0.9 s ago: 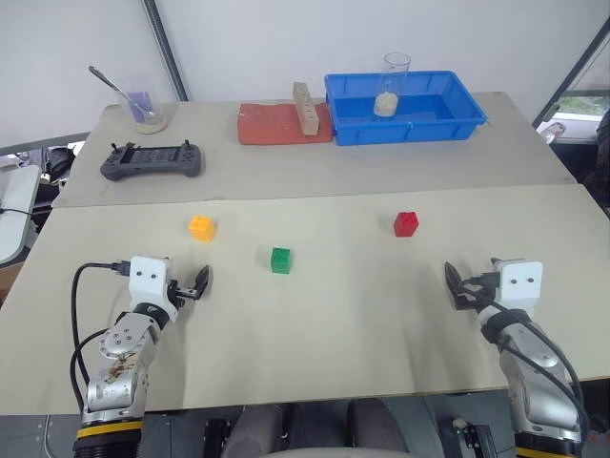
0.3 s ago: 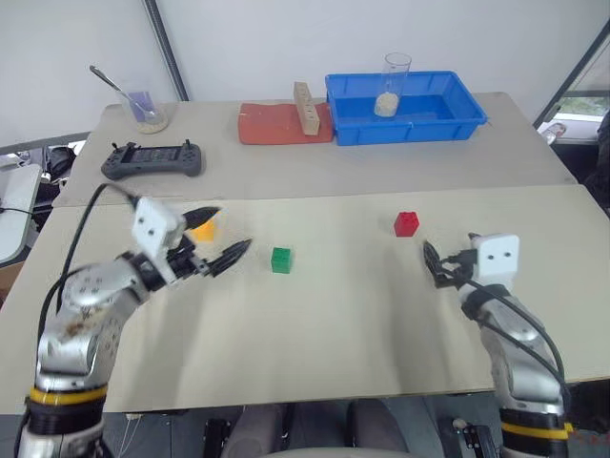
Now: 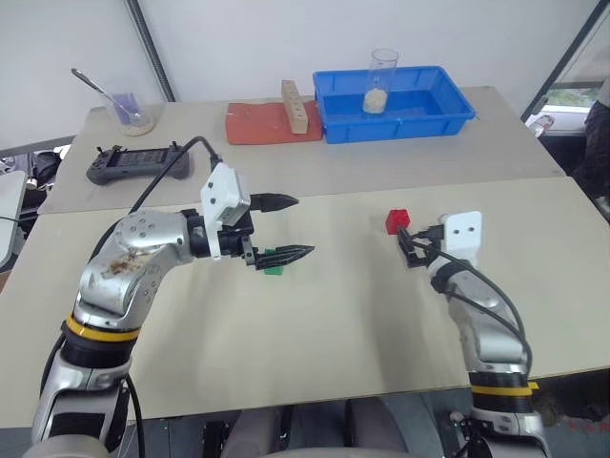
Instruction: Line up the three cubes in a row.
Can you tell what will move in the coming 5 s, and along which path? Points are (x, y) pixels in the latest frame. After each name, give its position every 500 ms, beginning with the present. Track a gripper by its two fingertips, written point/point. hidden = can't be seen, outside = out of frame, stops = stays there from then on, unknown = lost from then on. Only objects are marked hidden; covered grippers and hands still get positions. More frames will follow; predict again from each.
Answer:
red cube: (397, 221) (397, 221) (399, 223) (372, 292) (378, 301) (382, 299) (385, 299) stops
green cube: (274, 262) (274, 262) (274, 262) (274, 262) (276, 262) (277, 261) (282, 260) (287, 259) (288, 256) (327, 298) (346, 305)
yellow cube: (193, 231) (193, 231) (193, 231) (193, 231) (197, 229) (198, 229) (203, 227) (209, 225) (210, 224) (205, 226) (204, 226)
left gripper: (315, 247)/(299, 200) (319, 246)/(305, 200) (315, 252)/(303, 207) (303, 311)/(302, 259) (297, 341)/(301, 286) (294, 333)/(290, 283) (283, 290)/(253, 260) (300, 269)/(269, 248) (297, 261)/(278, 251) (328, 306)/(321, 287) (346, 315)/(342, 294)
right gripper: (399, 225)/(441, 219) (379, 219)/(417, 210) (385, 223)/(411, 216) (362, 303)/(371, 281) (372, 316)/(370, 289) (387, 320)/(380, 277) (387, 301)/(389, 250) (366, 291)/(373, 240) (360, 287)/(370, 236) (387, 311)/(393, 261) (398, 318)/(404, 268)

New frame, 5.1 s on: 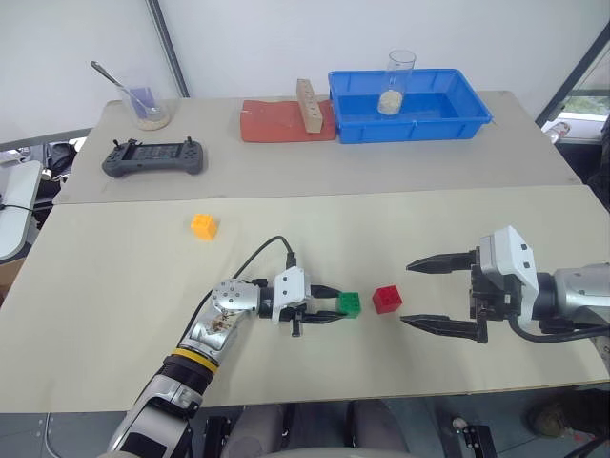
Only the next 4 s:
yellow cube: (204, 226) (204, 226) (196, 229) (201, 227) (202, 227) (203, 227) (298, 302) (306, 303) (305, 303)
left gripper: (348, 315)/(344, 293) (348, 329)/(342, 282) (285, 309)/(272, 269) (243, 263)/(214, 244) (217, 228)/(182, 223) (215, 227)/(192, 225) (305, 315)/(298, 291) (311, 316)/(306, 293) (308, 325)/(306, 288)
right gripper: (399, 318)/(405, 268) (396, 314)/(401, 264) (379, 301)/(385, 252) (360, 280)/(367, 231) (345, 268)/(353, 219) (344, 266)/(353, 217) (377, 306)/(382, 259) (381, 305)/(389, 257) (379, 301)/(388, 252)

